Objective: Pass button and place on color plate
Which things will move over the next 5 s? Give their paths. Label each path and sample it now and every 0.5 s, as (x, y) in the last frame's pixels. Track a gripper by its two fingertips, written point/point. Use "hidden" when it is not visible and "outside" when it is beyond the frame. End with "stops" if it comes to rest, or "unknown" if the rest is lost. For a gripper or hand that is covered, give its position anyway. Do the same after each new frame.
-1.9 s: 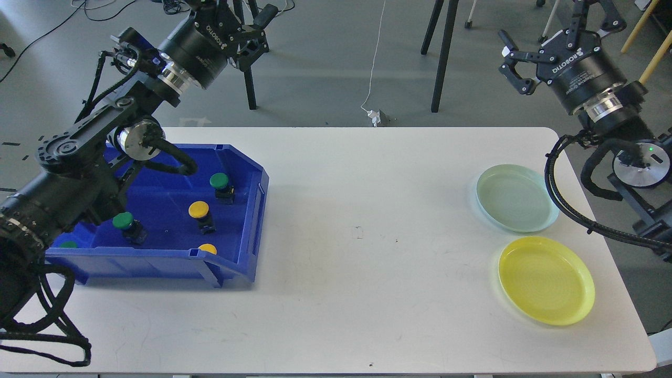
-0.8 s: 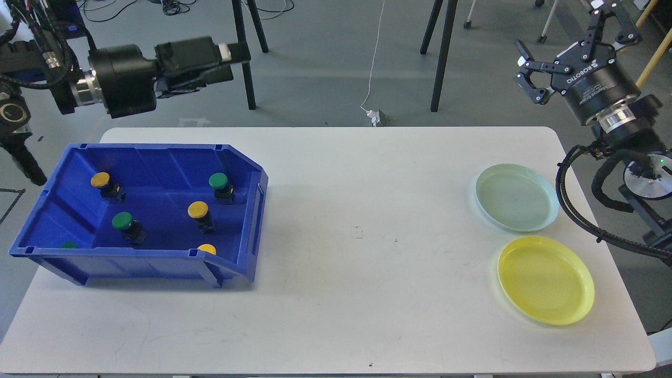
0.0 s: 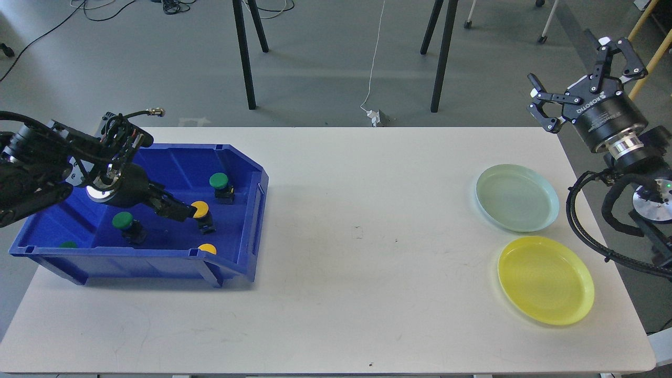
yellow-capped push button: (202, 216) (202, 216) (202, 216) (203, 216) (209, 207) (223, 176) (338, 123) (387, 111) (394, 114) (403, 107) (445, 120)
robot's left gripper: (186, 211)/(155, 191) (199, 215)/(168, 197) (209, 214)/(180, 198) (205, 215)/(187, 205) (204, 204)/(196, 199) (200, 183)/(196, 181) (331, 98)/(329, 100) (375, 97)/(372, 99) (381, 102)/(378, 105) (383, 97)/(370, 110) (370, 74)/(355, 100)
robot's right gripper: (585, 32)/(533, 73) (584, 40)/(533, 79) (584, 49)/(534, 87) (588, 53)/(538, 90) (587, 59)/(538, 97) (610, 54)/(557, 89) (513, 62)/(477, 111) (426, 86)/(402, 137) (405, 91)/(390, 121) (399, 100)/(398, 101) (477, 113)/(477, 114)

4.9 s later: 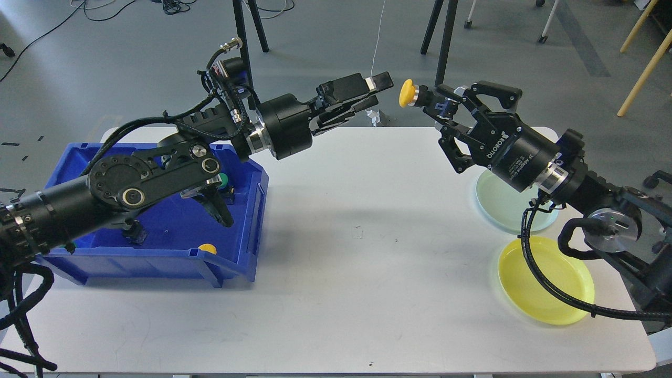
yellow-capped push button: (428, 99) (520, 218) (558, 276) (560, 282) stops
green-capped push button: (128, 228) (128, 228) (128, 228) (128, 228) (128, 228) (130, 227) (131, 228) (150, 206) (258, 158) (349, 125) (364, 121)
robot's left gripper: (380, 82)/(363, 106) (302, 38)/(291, 69) (208, 130)/(179, 129) (117, 203)/(80, 182) (136, 222)/(101, 203) (135, 226)/(102, 209) (128, 226)/(108, 216) (122, 221)/(119, 218) (229, 150)/(226, 151) (347, 129)/(345, 132) (346, 125)/(344, 128)
robot's right gripper: (447, 99)/(447, 99) (547, 240)/(546, 241) (584, 268)/(541, 290) (648, 147)/(585, 166) (664, 92)/(596, 118) (660, 98)/(593, 123) (659, 102)/(592, 127) (657, 106)/(591, 130) (585, 103)/(546, 144) (414, 88)/(398, 133) (381, 92)/(365, 135)

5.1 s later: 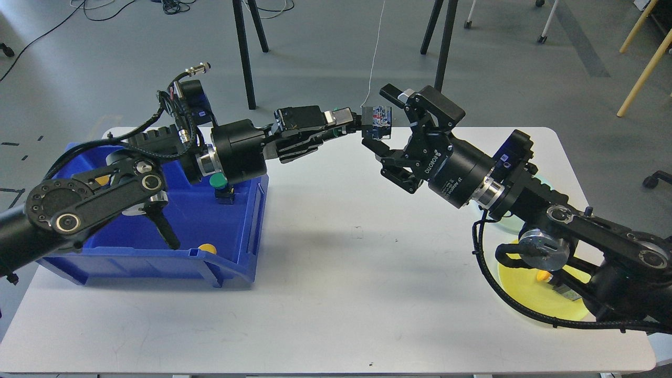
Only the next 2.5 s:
green-capped push button: (364, 122) (364, 123) (385, 107) (519, 162) (505, 179) (492, 193)
robot's left gripper: (346, 126)/(344, 129) (347, 122)/(343, 131) (340, 105)/(333, 133) (343, 105)/(336, 134) (342, 104)/(334, 133) (198, 20)/(219, 68)
robot's right gripper: (376, 95)/(363, 130) (369, 113)/(369, 113) (398, 100)/(398, 100) (529, 159)/(529, 159) (550, 182)/(528, 217) (534, 89)/(500, 128)

